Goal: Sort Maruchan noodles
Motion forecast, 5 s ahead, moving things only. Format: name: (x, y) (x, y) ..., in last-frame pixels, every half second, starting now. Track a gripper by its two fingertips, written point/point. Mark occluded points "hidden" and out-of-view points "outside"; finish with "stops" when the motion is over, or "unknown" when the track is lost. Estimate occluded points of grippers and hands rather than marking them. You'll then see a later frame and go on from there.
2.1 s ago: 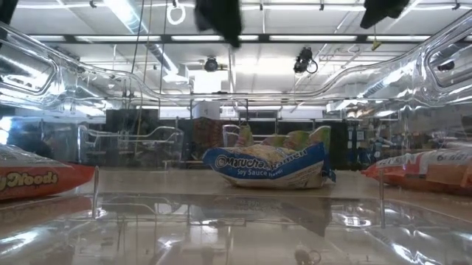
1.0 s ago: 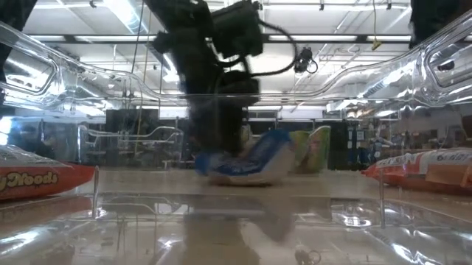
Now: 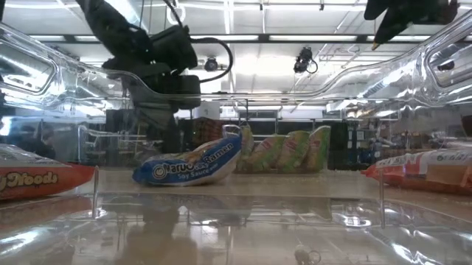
blue Maruchan ramen packet: (192, 163) (191, 162) (190, 162) (180, 160) (158, 91) (131, 70) (114, 95) (109, 118) (108, 138) (102, 145) (98, 146)
robot's left gripper: (182, 163)/(181, 150) (179, 162)/(178, 154) (179, 180)/(176, 168) (173, 162)/(173, 160) (154, 77)/(155, 75) (126, 48)/(127, 48) (111, 87)/(113, 87) (109, 113)/(110, 114) (96, 134)/(97, 135) (89, 127)/(93, 134) (112, 99)/(121, 102)
robot's right gripper: (371, 22)/(380, 44) (360, 25)/(370, 45) (350, 28)/(362, 47) (330, 39)/(340, 54) (301, 30)/(306, 40) (305, 22)/(304, 32) (305, 42)/(307, 49) (303, 52)/(307, 57) (311, 55)/(316, 62) (321, 43)/(325, 52) (333, 33)/(334, 44)

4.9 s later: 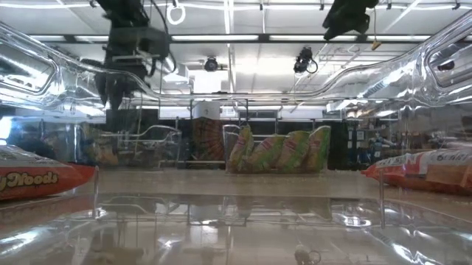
blue Maruchan ramen packet: hidden hidden hidden hidden hidden (265, 49) (218, 43) (221, 24) (216, 31) (191, 62) (153, 109)
robot's left gripper: (105, 105)/(114, 110) (147, 67)/(156, 62) (135, 26)/(141, 13) (135, 4)/outside outside (190, 10)/outside (202, 51)/(212, 12) (212, 24)/outside (213, 19)/(215, 2) (165, 70)/(171, 63) (130, 102)/(137, 99)
robot's right gripper: (325, 28)/(326, 39) (429, 103)/(442, 107) outside outside (369, 61)/(370, 61) (269, 31)/(269, 32) (223, 18)/(223, 18) outside/(220, 2) outside/(225, 5) outside outside/(300, 11)

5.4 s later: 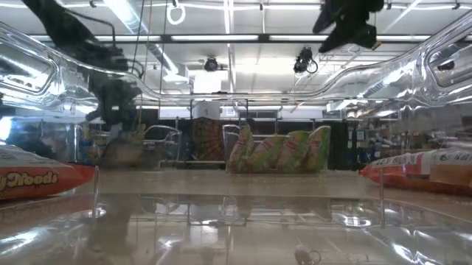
robot's left gripper: (128, 133)/(135, 130) (125, 138)/(131, 137) (114, 137)/(120, 138) (94, 125)/(99, 128) (92, 109)/(99, 114) (136, 142)/(143, 142) (116, 136)/(120, 137) (121, 120)/(124, 120) (146, 72)/(148, 70) (38, 12)/(34, 3) outside
robot's right gripper: (316, 34)/(322, 53) (316, 60)/(322, 75) (310, 65)/(316, 78) (306, 66)/(313, 77) (307, 67)/(312, 78) (304, 80)/(311, 88) (302, 79)/(310, 88) (293, 69)/(301, 80) (281, 55)/(289, 68) (281, 55)/(288, 68) (277, 48)/(284, 62)

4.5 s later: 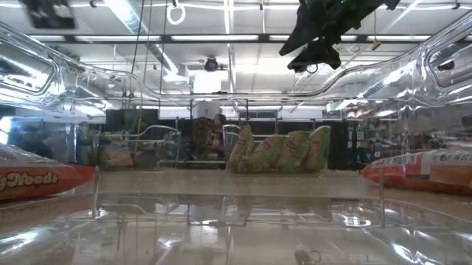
blue Maruchan ramen packet: hidden hidden hidden hidden hidden hidden hidden hidden (102, 57) (155, 106) (137, 135)
robot's left gripper: (38, 12)/(34, 3) outside outside outside outside outside outside outside (125, 46)/(125, 46) (157, 82)/(157, 82) (138, 122)/(138, 122)
robot's right gripper: (281, 55)/(288, 68) (277, 48)/(284, 62) (272, 41)/(279, 55) stops

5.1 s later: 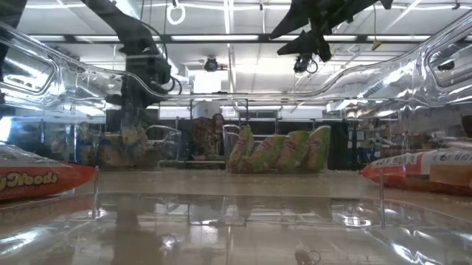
blue Maruchan ramen packet: (133, 141) (127, 146) (128, 153) stops
robot's left gripper: (135, 127)/(135, 127) (125, 126)/(125, 126) (122, 135)/(122, 135) (124, 119)/(130, 117) (153, 63)/(158, 54) (172, 13)/outside outside outside outside outside outside
robot's right gripper: (271, 38)/(278, 53) (271, 38)/(278, 53) (271, 38)/(278, 53) (271, 38)/(278, 53) (263, 19)/(270, 36) (287, 2)/(292, 15) outside/(394, 24) outside/(396, 16) outside outside outside

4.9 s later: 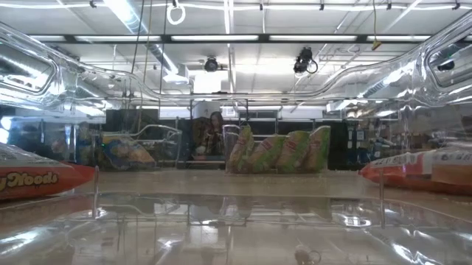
blue Maruchan ramen packet: hidden (408, 11) hidden hidden hidden hidden hidden hidden hidden (149, 93) (150, 142)
robot's left gripper: outside outside outside outside outside outside outside outside outside (149, 90)/(151, 89) (146, 136)/(149, 136)

